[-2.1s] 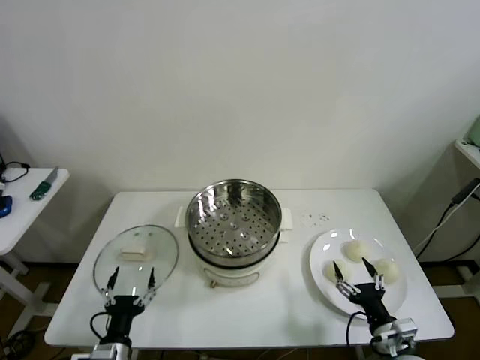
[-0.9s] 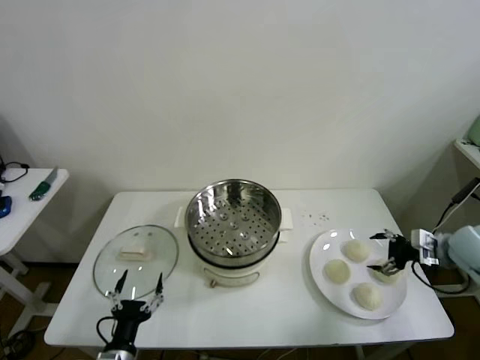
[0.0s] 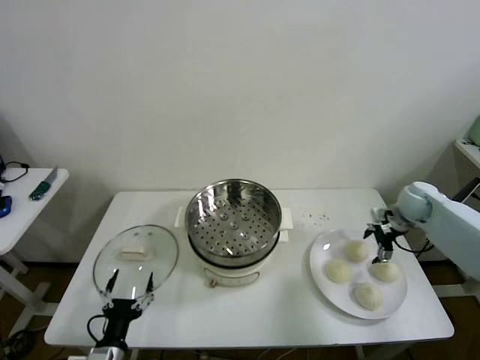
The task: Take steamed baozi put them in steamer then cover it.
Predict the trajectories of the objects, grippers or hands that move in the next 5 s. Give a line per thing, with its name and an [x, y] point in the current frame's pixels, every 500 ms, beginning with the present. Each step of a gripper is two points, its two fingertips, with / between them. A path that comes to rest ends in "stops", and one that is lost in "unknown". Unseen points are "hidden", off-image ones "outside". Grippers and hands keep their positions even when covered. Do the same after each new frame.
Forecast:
white baozi: [356, 250] [356, 250] [356, 247] [347, 224] [309, 188] [258, 179] [234, 198] [230, 204] stops
robot's right gripper: [364, 239]/[371, 264] [356, 239]/[365, 262] [356, 241]/[364, 260] [344, 212]/[357, 230] [292, 169]/[312, 182] [239, 179]/[262, 182] [221, 199]/[244, 199] [219, 206]/[246, 206] [228, 188]/[255, 191] [270, 176]/[286, 200] [324, 215]/[331, 241]

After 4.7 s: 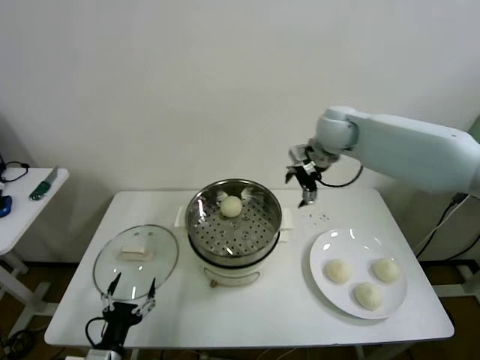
white baozi: [337, 271] [337, 271] [337, 271] [336, 270] [328, 243] [317, 199] [255, 184] [224, 199] [212, 225] [212, 228] [212, 230]
robot's left gripper: [120, 272]/[154, 277] [117, 273]/[150, 278] [114, 277]/[148, 281] [115, 279]/[149, 282] [116, 279]/[150, 283] [124, 274]/[157, 279] [131, 274]/[163, 280] [125, 272]/[158, 278] [123, 270]/[156, 276] stops
robot's right gripper: [298, 189]/[308, 214] [332, 231]/[339, 257] [340, 256]/[347, 282] [338, 262]/[343, 284] [337, 249]/[342, 269] [315, 185]/[317, 205] [252, 165]/[253, 185] [220, 198]/[221, 217] [215, 216]/[217, 236] [222, 210]/[225, 234] [270, 192]/[276, 217]

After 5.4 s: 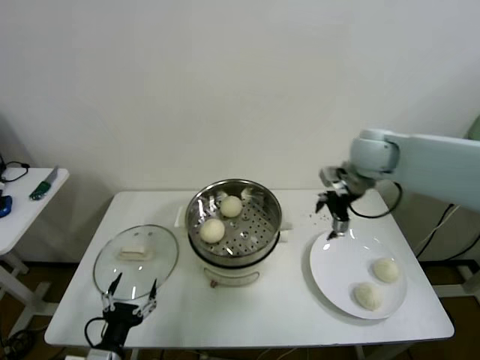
white baozi: [367, 295] [367, 295] [367, 295] [367, 294] [357, 269] [319, 220] [265, 206] [241, 233] [238, 240] stops
robot's left gripper: [121, 272]/[155, 277] [120, 276]/[154, 281] [120, 277]/[153, 282] [119, 277]/[153, 281] [121, 277]/[155, 282] [125, 279]/[159, 284] [123, 281]/[157, 285] [115, 286]/[149, 289] [113, 287]/[147, 290] [113, 285]/[148, 289] [117, 283]/[151, 286]
robot's right gripper: [324, 217]/[334, 244] [359, 259]/[371, 288] [366, 280]/[379, 309] [366, 285]/[377, 310] [360, 267]/[372, 289] [311, 204]/[332, 218] [254, 203]/[278, 207] [230, 234]/[254, 232] [228, 241]/[257, 239] [231, 217]/[261, 220] [288, 196]/[306, 219]

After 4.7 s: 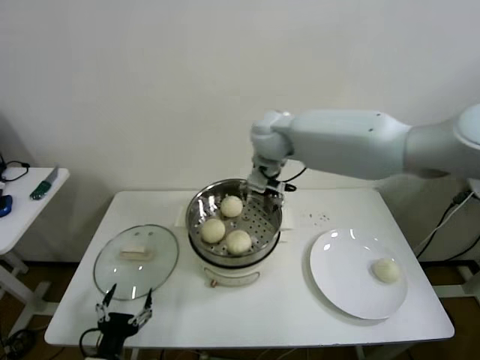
white baozi: [385, 270] [385, 270] [385, 270] [385, 270] [372, 251] [355, 226] [338, 202] [287, 187] [257, 203] [255, 215] [256, 217]
robot's left gripper: [115, 283]/[149, 287] [117, 281]/[151, 285] [115, 283]/[150, 286] [119, 286]/[153, 290] [118, 286]/[153, 290] [119, 286]/[153, 289] [124, 284]/[158, 288] [131, 284]/[165, 289] [128, 281]/[162, 287] [124, 276]/[159, 281] [122, 273]/[157, 278]
robot's right gripper: [249, 200]/[276, 213] [320, 206]/[333, 232] [371, 243]/[383, 270] [385, 256]/[395, 283] [386, 260]/[394, 283] [385, 256]/[391, 278] [351, 202]/[355, 222] [289, 178]/[292, 198] [260, 193]/[264, 213] [259, 205]/[263, 225] [260, 203]/[265, 226]

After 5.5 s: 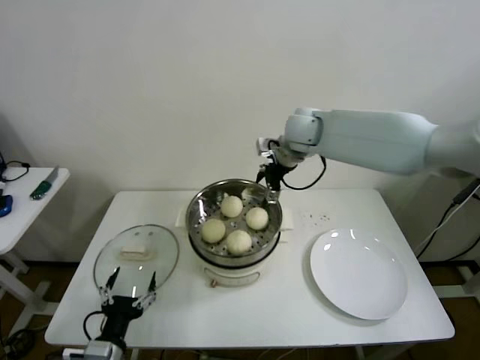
glass lid with white handle: [136, 262] [136, 262] [136, 262] [136, 262] [136, 262] [136, 262] [136, 262] [130, 258] [122, 253] [120, 246] [138, 230]
robot's left gripper: [119, 268]/[154, 272] [119, 254]/[155, 258] [114, 247]/[149, 256] [113, 243]/[139, 260] [127, 243]/[135, 262] [131, 238]/[134, 256] [131, 228]/[133, 246] [133, 225]/[136, 240] [132, 230]/[133, 234] [113, 220]/[114, 222] [84, 199]/[86, 201]
robot's right gripper: [261, 185]/[265, 210] [267, 163]/[258, 188] [303, 165]/[283, 185] [333, 183]/[307, 195] [351, 218]/[323, 227] [360, 235]/[331, 242] [360, 240]/[332, 247] [359, 244]/[331, 250] [355, 242]/[327, 249] [355, 236]/[328, 244] [353, 231]/[327, 239]

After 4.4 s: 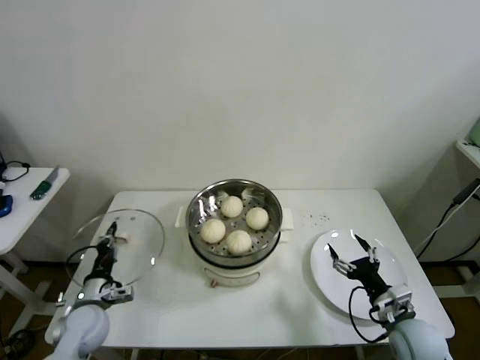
glass lid with white handle: [116, 249] [135, 233] [153, 217] [175, 205] [209, 209] [230, 214] [234, 216] stops
robot's left gripper: [119, 224]/[120, 225] [87, 205]/[88, 207] [105, 186]/[107, 188] [166, 173]/[167, 175] [205, 176]/[205, 178] [225, 180]/[225, 182] [233, 183]/[233, 185] [232, 187]/[232, 189] [231, 188]/[231, 190] [229, 188]/[230, 195] [219, 184]/[225, 204]
robot's right gripper: [355, 237]/[328, 245] [354, 232]/[327, 240] [346, 228]/[320, 237] [343, 228]/[317, 236] [354, 229]/[327, 237] [362, 231]/[335, 239] stops

